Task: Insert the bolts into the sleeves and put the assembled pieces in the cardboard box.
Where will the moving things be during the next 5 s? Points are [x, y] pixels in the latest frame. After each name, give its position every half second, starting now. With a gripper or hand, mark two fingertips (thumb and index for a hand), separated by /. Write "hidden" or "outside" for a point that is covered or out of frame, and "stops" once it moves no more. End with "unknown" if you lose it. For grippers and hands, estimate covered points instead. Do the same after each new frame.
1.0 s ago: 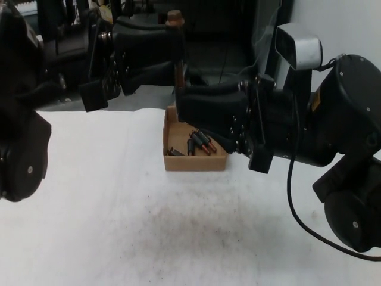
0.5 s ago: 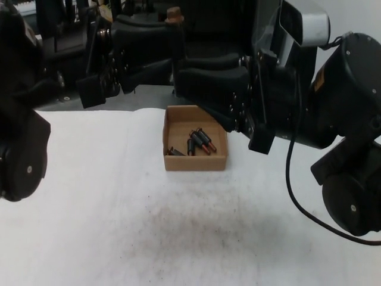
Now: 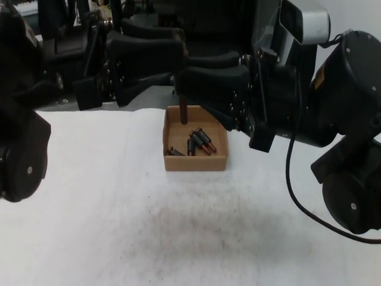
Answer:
rusty bolt: [181, 83] [180, 89] [209, 67] [211, 88] [210, 113] [206, 133] [198, 144] [194, 148] stops
black sleeve: [180, 78] [180, 81] [208, 61] [210, 85] [209, 110] [205, 131] [197, 143] [193, 148] stops
left gripper: [183, 56]/[182, 40] [160, 41]/[159, 30] [121, 3]/[117, 0] [121, 103]/[118, 100] [121, 144]/[118, 141] [121, 145]/[117, 142] [118, 135]/[114, 132] [83, 121]/[78, 115] [64, 189]/[45, 171] [61, 266]/[34, 253] [56, 285]/[30, 283]
right gripper: [176, 82]/[178, 69] [177, 87]/[178, 74] [203, 63]/[205, 57] [205, 87]/[211, 83] [204, 110]/[212, 107] [196, 120]/[212, 118] [197, 111]/[216, 110] [271, 76]/[287, 71] [350, 168]/[360, 148] [366, 266]/[374, 244] [367, 279]/[369, 262]

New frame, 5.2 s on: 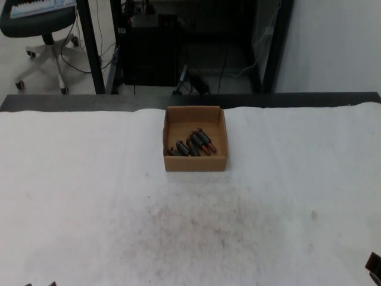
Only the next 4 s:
left gripper: [55, 284]/[30, 285] [55, 284]/[30, 285] [54, 278]/[32, 274] [43, 268]/[23, 250] [43, 268]/[23, 249] [43, 268]/[23, 249] [43, 268]/[23, 249] [43, 268]/[23, 249] [47, 279]/[21, 255]
right gripper: [370, 278]/[368, 260] outside outside [370, 279]/[380, 270] [377, 274]/[380, 265] [376, 275]/[380, 266] [375, 277]/[380, 266] outside outside
human hand: outside outside [55, 36]/[48, 43] [198, 2]/[192, 6] outside outside outside outside outside

